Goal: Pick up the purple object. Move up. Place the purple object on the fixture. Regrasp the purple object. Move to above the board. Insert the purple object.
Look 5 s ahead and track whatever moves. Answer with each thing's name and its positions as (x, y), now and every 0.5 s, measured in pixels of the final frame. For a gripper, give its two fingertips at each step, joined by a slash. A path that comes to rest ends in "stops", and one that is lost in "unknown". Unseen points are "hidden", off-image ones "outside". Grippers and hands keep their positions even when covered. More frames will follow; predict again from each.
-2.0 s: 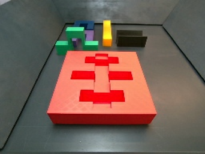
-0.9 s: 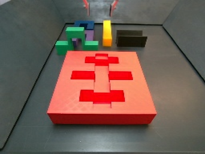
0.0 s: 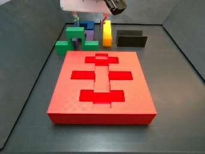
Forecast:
gripper: (100, 30)/(79, 28) (95, 33)/(75, 32) (97, 37)/(78, 36) (98, 37)/(78, 36) (98, 39)/(79, 39) (99, 42)/(80, 41) (99, 42)/(80, 41) (94, 42)/(82, 42) (91, 42)/(83, 41) (91, 41)/(83, 41) (93, 41)/(85, 41)

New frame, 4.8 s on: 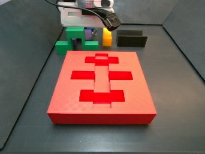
purple U-shaped block: (81, 38) (82, 31) (85, 24) (98, 14) (107, 9) (116, 11) (123, 15) (127, 16) (134, 19) (134, 23) (135, 26)
gripper: (93, 41)/(84, 41) (94, 34)/(85, 34) (97, 27)/(88, 27) (112, 13)/(102, 13) (123, 7)/(112, 7) (130, 11)/(120, 11) (138, 12)/(127, 12) (143, 13)/(132, 14) (148, 13)/(138, 14) (151, 16)/(141, 17) (149, 23)/(139, 24)

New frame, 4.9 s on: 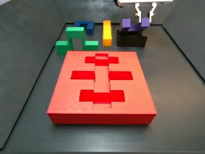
purple U-shaped block: (135, 26) (135, 28) (134, 30) (132, 30) stops
gripper: (150, 22)/(140, 22) (149, 25)/(140, 25) (150, 26)/(141, 26) (148, 28)/(138, 28) (154, 28)/(133, 28) (156, 24)/(135, 24) (158, 20)/(137, 21) (160, 17)/(137, 21) (164, 18)/(140, 21) (165, 24)/(141, 25) (162, 23)/(141, 24)

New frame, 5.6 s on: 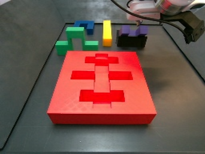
purple U-shaped block: (133, 32) (133, 32) (134, 31) (136, 31) (137, 31) (138, 31) (137, 31) (143, 1) hidden hidden hidden
gripper: (160, 22)/(138, 23) (157, 25)/(137, 27) (156, 29)/(135, 30) (149, 30)/(140, 31) (149, 31)/(140, 31) (151, 29)/(142, 30) (151, 30)/(142, 30) outside outside outside outside

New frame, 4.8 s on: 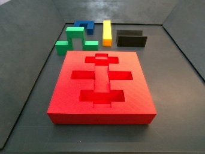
purple U-shaped block: hidden hidden hidden (107, 20) (118, 45) (120, 62) (114, 70) (108, 78) (100, 78) (102, 79) (103, 80)
gripper: outside outside outside outside (154, 34)/(129, 35) (151, 57)/(130, 57) (140, 66)/(120, 65) (136, 71)/(117, 71) (128, 72)/(108, 72) (129, 71)/(109, 71) (132, 73)/(113, 74)

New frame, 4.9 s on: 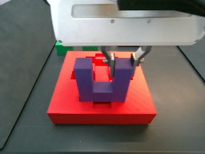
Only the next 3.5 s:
purple U-shaped block: (103, 80) (105, 80) (106, 79) (102, 80) (101, 82) (102, 90) (102, 91) (102, 93)
gripper: (131, 73)/(112, 73) (132, 73)/(113, 74) (133, 72)/(114, 72) (132, 72)/(112, 72) (128, 74)/(109, 74) (127, 85)/(109, 84) (126, 86)/(109, 85) (126, 89)/(109, 88)

